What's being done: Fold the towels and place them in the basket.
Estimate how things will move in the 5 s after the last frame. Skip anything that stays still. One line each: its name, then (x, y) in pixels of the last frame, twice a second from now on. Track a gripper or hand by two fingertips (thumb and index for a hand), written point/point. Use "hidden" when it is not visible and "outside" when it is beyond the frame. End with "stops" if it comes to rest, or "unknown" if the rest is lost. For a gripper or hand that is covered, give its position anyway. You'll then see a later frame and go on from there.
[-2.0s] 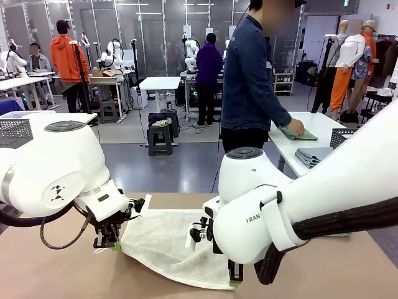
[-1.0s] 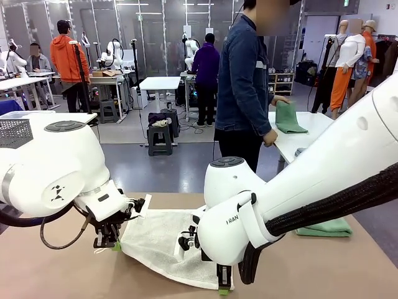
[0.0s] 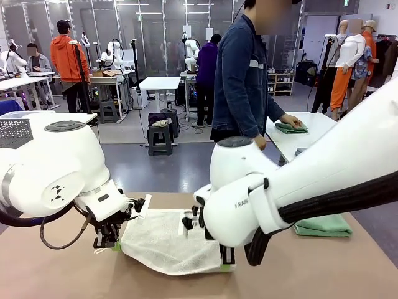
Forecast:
white towel: (178, 240) (177, 235) (177, 232) (177, 230) stops
green towel: (291, 128) (292, 127) hidden hidden hidden hidden hidden (322, 138) (322, 145) (323, 150) (323, 152)
hand on the left: (266, 144)/(262, 149) outside (300, 123)/(298, 128) outside outside outside outside (330, 135)/(330, 141) (334, 145)/(333, 152) (338, 154)/(335, 161) outside
robot's left gripper: (118, 248)/(118, 247) (118, 248)/(118, 247) (121, 231)/(122, 231) (128, 209)/(128, 208) (137, 209)/(137, 209) (135, 209)/(136, 206) (129, 204)/(131, 191) (112, 199)/(119, 186) (96, 194)/(104, 180) (90, 207)/(105, 188) (93, 203)/(106, 186)
robot's right gripper: (224, 270)/(224, 270) (229, 253)/(229, 253) (226, 232)/(226, 232) (217, 210)/(217, 210) (217, 211)/(217, 212) (222, 208)/(222, 212) (223, 195)/(222, 210) (239, 194)/(232, 208) (243, 203)/(233, 217) (242, 211)/(228, 225) (236, 216)/(211, 218)

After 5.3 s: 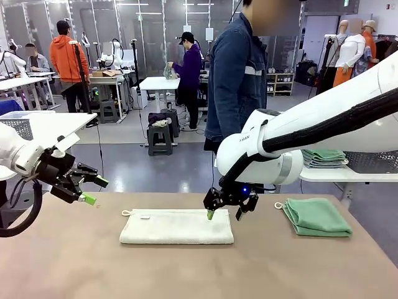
white towel: (177, 227) (177, 227) (177, 227) (177, 227) (177, 227) (182, 227) (195, 228) (208, 228) (210, 227) (200, 225) (193, 226)
stack of gray towels: (320, 158) (320, 158) (320, 158) (317, 158) (313, 159) (311, 159) hidden hidden hidden hidden hidden
dark gray plastic basket: (369, 150) (369, 150) (369, 150) (368, 150) (367, 150) (357, 147) (333, 138) (309, 129) (307, 129) (308, 129) hidden
robot's right gripper: (236, 219)/(210, 217) (236, 220)/(210, 218) (238, 228)/(212, 224) (235, 227)/(212, 224) (233, 229)/(214, 227) (228, 229)/(222, 228) (224, 228)/(223, 228) (243, 227)/(242, 227) (255, 209)/(254, 209) (207, 205)/(206, 205) (181, 217)/(180, 218)

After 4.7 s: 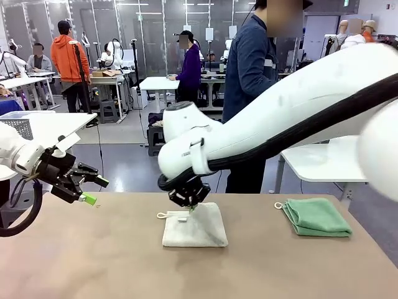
hand on the left: outside outside outside outside outside (278, 161)/(275, 166) (275, 167)/(271, 173) (261, 173)/(256, 179) outside outside outside
robot's right gripper: (192, 212)/(191, 213) (177, 220)/(175, 221) (179, 219)/(163, 221) (200, 207)/(173, 207) (232, 210)/(207, 205) (232, 209)/(207, 204) (232, 209)/(207, 204) (231, 210)/(206, 205) (224, 221)/(200, 215) (220, 227)/(197, 220) (211, 229)/(200, 225)

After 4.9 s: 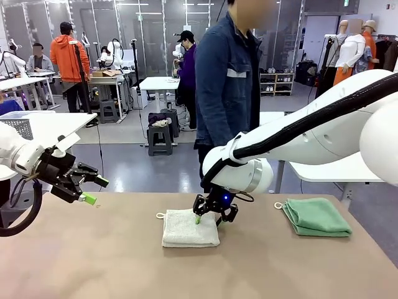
white towel: (191, 227) (189, 229) (197, 224) (206, 220) (240, 205) (284, 191) (301, 191) (306, 197) (311, 200) (313, 203) (314, 205)
hand on the left: outside (198, 179)/(195, 184) (193, 179)/(190, 184) (188, 178)/(185, 183) (197, 175)/(194, 180) (207, 168)/(204, 173) (202, 166)/(200, 171) (195, 168)/(193, 173) (190, 170)/(188, 175) (189, 170)/(187, 175) (185, 171)/(182, 176)
hand on the right: outside outside outside outside outside outside (260, 170)/(261, 174) (255, 170)/(256, 174) (252, 170)/(253, 174) stops
robot's right gripper: (214, 228)/(198, 224) (202, 227)/(201, 227) (204, 226)/(201, 225) (204, 226)/(201, 225) (247, 190)/(244, 190) (293, 176)/(290, 176) (303, 178)/(301, 177) (314, 187)/(309, 186) (326, 191)/(309, 185) (343, 189)/(322, 186) (359, 156)/(330, 154)

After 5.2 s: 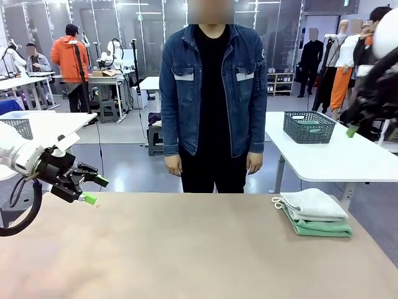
white towel: (314, 205) (314, 205) (314, 205) (314, 205) (307, 197) (289, 177) (271, 157) (269, 135) (277, 125) (290, 123) (303, 121)
green towel with loop: (317, 217) (317, 217) (317, 217) (317, 217) (312, 208) (299, 185) (286, 161) (280, 138) (284, 128) (294, 127) (304, 125)
hand on the left: (182, 171)/(179, 176) (174, 175)/(172, 180) (189, 180)/(187, 186) (199, 181)/(197, 186) (196, 181)/(194, 186) (196, 187)/(193, 192) (196, 193)/(192, 198) (242, 162)/(240, 168) (276, 141)/(275, 146) (295, 131)/(295, 136) (313, 122)/(315, 126)
hand on the right: (247, 169)/(249, 174) (242, 170)/(244, 175) (257, 179)/(259, 183) (292, 187)/(297, 194) (319, 182)/(329, 189) (298, 163)/(306, 166) (277, 144)/(284, 143) (275, 124)/(275, 125) outside outside outside
robot's right gripper: (382, 140)/(348, 137) outside/(376, 143) outside/(376, 139) stops

